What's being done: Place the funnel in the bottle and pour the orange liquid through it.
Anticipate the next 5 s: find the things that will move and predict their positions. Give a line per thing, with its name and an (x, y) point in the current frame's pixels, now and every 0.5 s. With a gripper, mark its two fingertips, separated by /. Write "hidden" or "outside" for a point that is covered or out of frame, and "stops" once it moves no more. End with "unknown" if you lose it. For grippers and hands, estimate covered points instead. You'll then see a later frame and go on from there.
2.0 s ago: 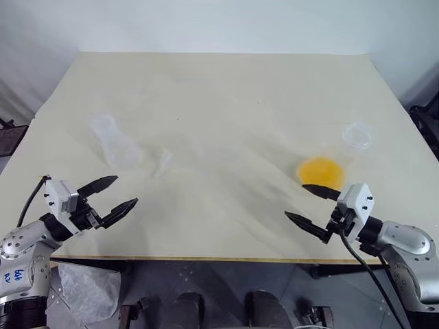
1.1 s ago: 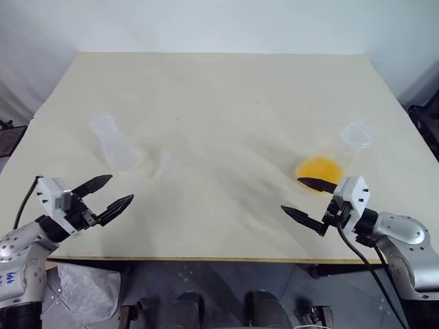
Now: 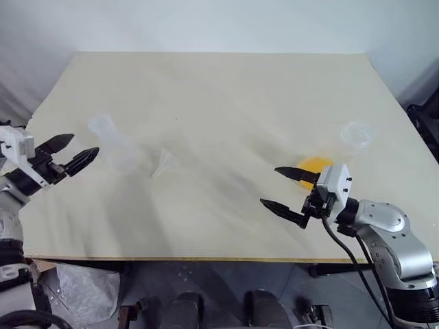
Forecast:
small translucent plastic flask: (117, 144) (117, 144) (117, 144) (121, 132) (177, 128) (236, 158) (247, 175) (250, 185) stops
left gripper: (74, 134)/(99, 147) (98, 121)/(119, 136) (104, 118)/(119, 130) (113, 107)/(126, 119) (178, 96)/(188, 115) (244, 133)/(249, 154) (259, 152)/(263, 173) (263, 164)/(266, 186) (260, 159)/(267, 192) (228, 156)/(233, 189) (176, 158)/(190, 186)
right gripper: (274, 169)/(260, 199) (272, 168)/(257, 198) (270, 167)/(254, 198) (272, 166)/(257, 197) (283, 165)/(268, 195) (294, 168)/(277, 198) (300, 176)/(283, 206) (300, 176)/(283, 206) (300, 175)/(283, 205) stops

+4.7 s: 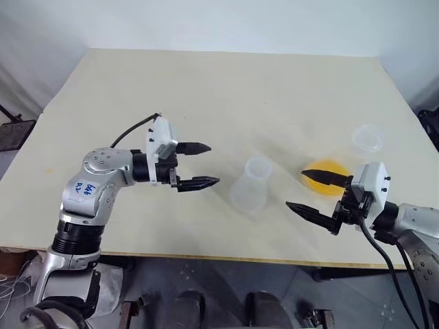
clear plastic funnel: hidden hidden (161, 156) (161, 157) (160, 157) (160, 157) (160, 157) (160, 157) (161, 153) (178, 119) (221, 76)
left gripper: (211, 149)/(220, 180) (153, 164)/(169, 190) (117, 170)/(139, 192) (125, 163)/(147, 182) (134, 157)/(155, 171) (144, 155)/(164, 169) (150, 152)/(169, 168) (156, 149)/(174, 168) (162, 158)/(166, 162) (180, 127)/(183, 131) (228, 93)/(232, 99)
right gripper: (301, 172)/(285, 202) (298, 172)/(286, 203) (296, 172)/(286, 204) (297, 173)/(285, 205) (297, 174)/(285, 205) (297, 176)/(285, 207) (299, 177)/(286, 208) (300, 178)/(287, 210) (300, 177)/(288, 209) (302, 171)/(288, 203) (301, 158)/(284, 189)

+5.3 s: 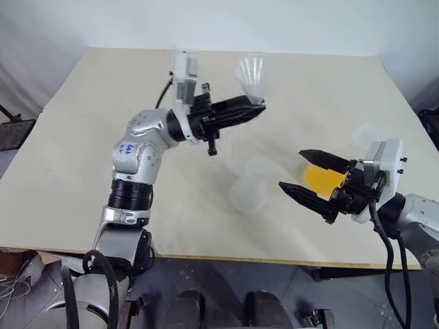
clear plastic funnel: (254, 78) (272, 130) (272, 141) (269, 148) (265, 156) (261, 163) (263, 163) (261, 163) (258, 162) stops
left gripper: (263, 100)/(266, 107) (276, 145)/(277, 153) (272, 156)/(274, 162) (265, 153)/(266, 168) (257, 150)/(256, 174) (248, 147)/(247, 181) (228, 141)/(228, 177) (227, 139)/(226, 177) stops
right gripper: (298, 152)/(279, 182) (298, 163)/(278, 191) (299, 166)/(279, 194) (302, 165)/(281, 193) (305, 164)/(284, 192) (308, 162)/(287, 191) (355, 169)/(325, 196) (401, 178)/(364, 198) (391, 162)/(355, 175) (365, 138)/(334, 149) (360, 129)/(327, 140)

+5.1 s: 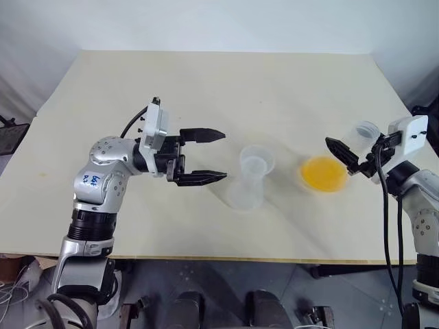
large clear carafe: (339, 158) (339, 158) (338, 158) (327, 142) (315, 123) (302, 104) (307, 101) (312, 99) (310, 100) stops
left gripper: (226, 136)/(227, 175) (225, 137)/(226, 176) (223, 137)/(225, 176) (224, 133)/(226, 172) (226, 128)/(227, 166) (227, 123)/(228, 160) (231, 128)/(231, 166) (234, 133)/(233, 172) (236, 135)/(236, 173) stops
right gripper: (359, 127)/(326, 138) (359, 124)/(327, 134) (355, 126)/(331, 132) (335, 112)/(313, 127) (311, 95)/(291, 120) (286, 78)/(270, 113) (279, 83)/(268, 120) (271, 90)/(265, 128) (266, 97)/(265, 134) (263, 103)/(265, 139) (261, 104)/(264, 140)

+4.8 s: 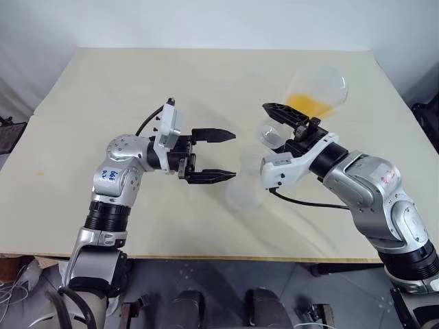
large clear carafe: (309, 103) (307, 95) (303, 94) (309, 90) (308, 90) (307, 90) (307, 90) (307, 90) (305, 88) (303, 88) (301, 87)
left gripper: (236, 136)/(236, 174) (236, 136)/(236, 174) (236, 136)/(236, 174) (236, 136)/(236, 174) (236, 136)/(236, 174) (236, 136)/(236, 174) (236, 136)/(236, 174) (235, 136)/(236, 173) (235, 136)/(236, 173) (228, 136)/(230, 173) (226, 136)/(228, 173)
right gripper: (263, 106)/(265, 141) (259, 103)/(263, 139) (254, 107)/(261, 142) (259, 104)/(266, 139) (258, 105)/(266, 139) (257, 106)/(265, 140) (257, 106)/(265, 140) (257, 107)/(265, 141) (255, 105)/(264, 139) (253, 106)/(263, 140) (251, 107)/(261, 141)

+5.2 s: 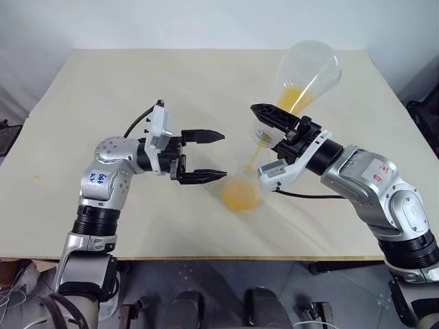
large clear carafe: (300, 86) (299, 86) (298, 86) (298, 84) (298, 84) (298, 84) (301, 76) (298, 77) (296, 76) (305, 92) (313, 108)
left gripper: (225, 136)/(227, 173) (224, 137)/(226, 174) (222, 137)/(224, 174) (215, 140)/(219, 176) (211, 141)/(215, 177) (211, 141)/(215, 177) (211, 141)/(215, 177) (211, 141)/(215, 177) (211, 141)/(215, 177) (213, 139)/(216, 176) (214, 137)/(217, 174)
right gripper: (250, 107)/(261, 141) (250, 108)/(261, 142) (249, 109)/(260, 142) (248, 108)/(260, 141) (248, 108)/(260, 141) (249, 108)/(261, 141) (249, 103)/(261, 136) (247, 105)/(259, 137) (244, 105)/(257, 137) (271, 99)/(270, 129) (298, 93)/(282, 121)

